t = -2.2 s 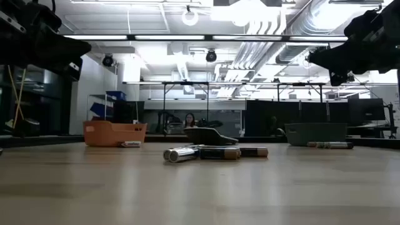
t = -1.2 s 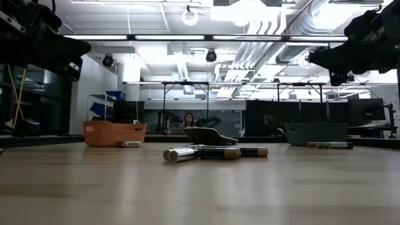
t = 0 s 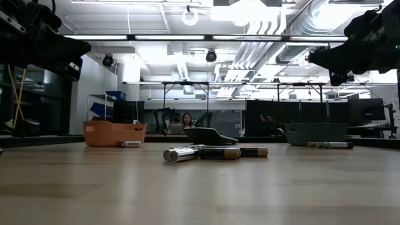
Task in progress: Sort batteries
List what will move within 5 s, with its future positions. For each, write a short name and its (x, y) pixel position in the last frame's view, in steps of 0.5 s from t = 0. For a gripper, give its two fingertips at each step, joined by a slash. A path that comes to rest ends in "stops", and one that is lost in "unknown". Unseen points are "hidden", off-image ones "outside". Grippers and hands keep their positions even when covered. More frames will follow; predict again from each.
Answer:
black and copper battery: (252, 152) (252, 152) (252, 152) (252, 152) (252, 152) (252, 152) (260, 130) (289, 103) (313, 109) hidden hidden
robot's right gripper: (309, 61)/(309, 61) (321, 2)/(321, 2) (294, 43)/(294, 43) (250, 114)/(248, 121) (255, 137)/(253, 137) (250, 153)/(247, 152) (261, 143)/(261, 142) (303, 101)/(304, 100) (309, 116)/(318, 115) (318, 97)/(323, 100) (343, 134)/(347, 131)

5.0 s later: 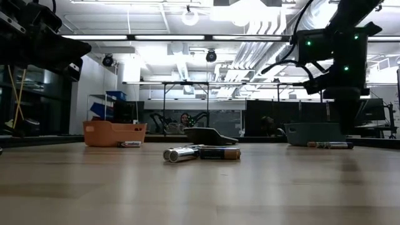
silver and black battery: (341, 146) (341, 146) (342, 146) (314, 134) (267, 114) (126, 60) hidden hidden hidden hidden hidden
robot's right gripper: (343, 134)/(347, 131) (341, 146)/(346, 141) (341, 150)/(344, 146) (345, 155)/(348, 152) (263, 115)/(265, 116) (126, 60)/(127, 62) (115, 98)/(121, 103) (139, 77)/(148, 87) (313, 50)/(305, 68) outside outside

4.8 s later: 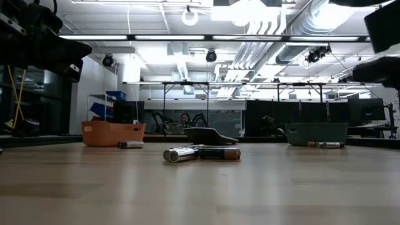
black and copper battery: (223, 153) (223, 153) (223, 153) (223, 153) (223, 153) (223, 153) (223, 153) (223, 153) (237, 143) (295, 102) hidden
robot's right gripper: outside outside (315, 94)/(317, 94) (309, 111)/(314, 111) (266, 89)/(277, 98) (253, 109)/(254, 115) (226, 138)/(225, 136) (233, 155)/(230, 151) (243, 148)/(243, 148) (309, 109)/(310, 108) (308, 118)/(318, 118)

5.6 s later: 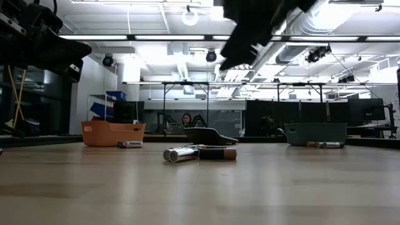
white battery: (132, 144) (132, 144) (132, 144) (136, 145) (154, 145) (181, 143) (164, 143) (152, 142) stops
robot's left gripper: (90, 51)/(90, 51) (90, 51)/(90, 51) (90, 51)/(90, 51) (90, 51)/(90, 51) (90, 51)/(90, 51) (90, 51)/(90, 51) (90, 51)/(90, 51) (90, 51)/(90, 51) (92, 44)/(92, 43) (140, 37)/(140, 37) (174, 49)/(175, 46)
robot's right gripper: (221, 56)/(220, 69) (145, 74)/(145, 75) (118, 125)/(127, 124) (124, 143)/(131, 140) (145, 145)/(145, 144) (181, 85)/(181, 86) (175, 89)/(175, 89) (173, 87)/(178, 96) (240, 23)/(243, 33) (312, 70)/(321, 75) (333, 133)/(335, 130)

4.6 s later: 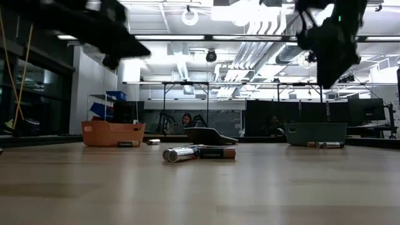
silver and black battery: (333, 145) (333, 145) (333, 145) (332, 146) (274, 117) (157, 81) (115, 94) hidden hidden hidden hidden
robot's left gripper: (153, 57)/(153, 57) (174, 45)/(176, 40) (169, 38)/(173, 28) (169, 31)/(172, 20) outside outside outside outside (172, 79)/(175, 73) (189, 122)/(198, 117) (190, 147)/(202, 145)
robot's right gripper: (319, 87)/(325, 90) (335, 137)/(337, 133) (331, 148)/(333, 143) (336, 154)/(336, 153) (294, 141)/(295, 141) (143, 74)/(144, 76) (115, 93)/(122, 100) (184, 93)/(190, 98) (251, 98)/(257, 106) (282, 108)/(291, 116) (282, 108)/(290, 116)

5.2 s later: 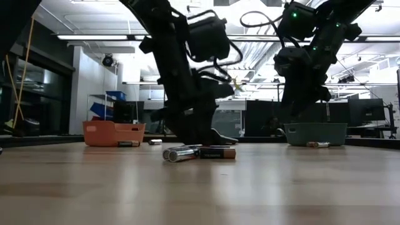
dark slim battery: (201, 148) (210, 121) (220, 91) (247, 66) (235, 22) (232, 13) (244, 66) hidden hidden hidden hidden
copper-tipped battery: (181, 150) (173, 151) (165, 151) (160, 151) stops
green plastic basket: (316, 134) (316, 134) (316, 134) (316, 134) (316, 134) (290, 134) (283, 134) stops
robot's left gripper: (190, 155)/(202, 155) (184, 150)/(186, 150) (217, 78)/(218, 77) (261, 67)/(262, 65) (234, 17)/(235, 16) (237, 8)/(237, 6) (242, 62)/(243, 61) (275, 98)/(278, 96) (251, 74)/(257, 59) (209, 101)/(217, 92) (208, 137)/(219, 136)
robot's right gripper: (282, 108)/(290, 116) (280, 109)/(288, 115) (263, 73)/(271, 83) (311, 79)/(312, 79) (298, 130)/(298, 130) (263, 128)/(263, 128) (288, 61)/(288, 61) (303, 42)/(303, 42) (289, 36)/(289, 36) (270, 51)/(270, 51) (266, 54)/(266, 54)

